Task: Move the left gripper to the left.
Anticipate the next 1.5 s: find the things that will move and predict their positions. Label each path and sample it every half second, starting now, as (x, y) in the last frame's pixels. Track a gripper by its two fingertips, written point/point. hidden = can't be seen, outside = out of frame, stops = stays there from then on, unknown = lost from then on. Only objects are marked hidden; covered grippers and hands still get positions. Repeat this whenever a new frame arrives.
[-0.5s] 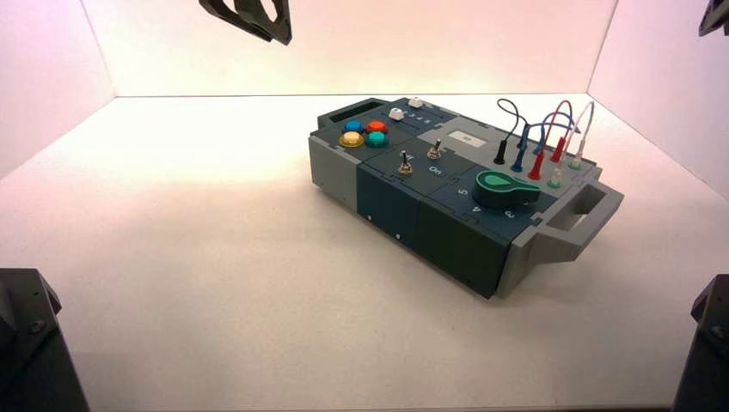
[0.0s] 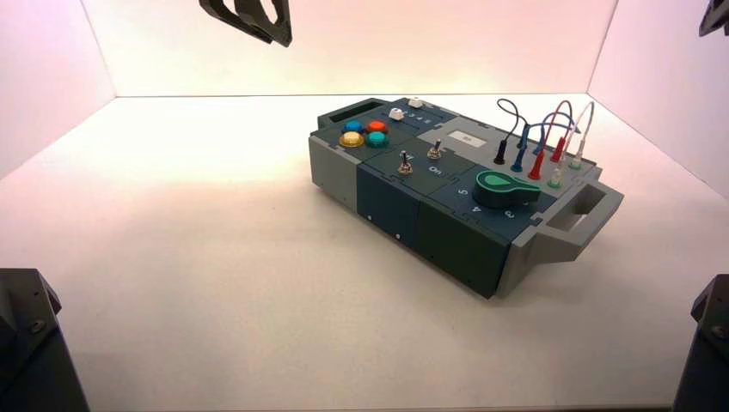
robot's left gripper: (252, 30)/(290, 39) (229, 26)/(270, 35) (59, 5)/(114, 8) outside/(36, 1)
robot's right gripper: (697, 20)/outside (695, 20)/outside (685, 20)/outside (678, 19)/outside

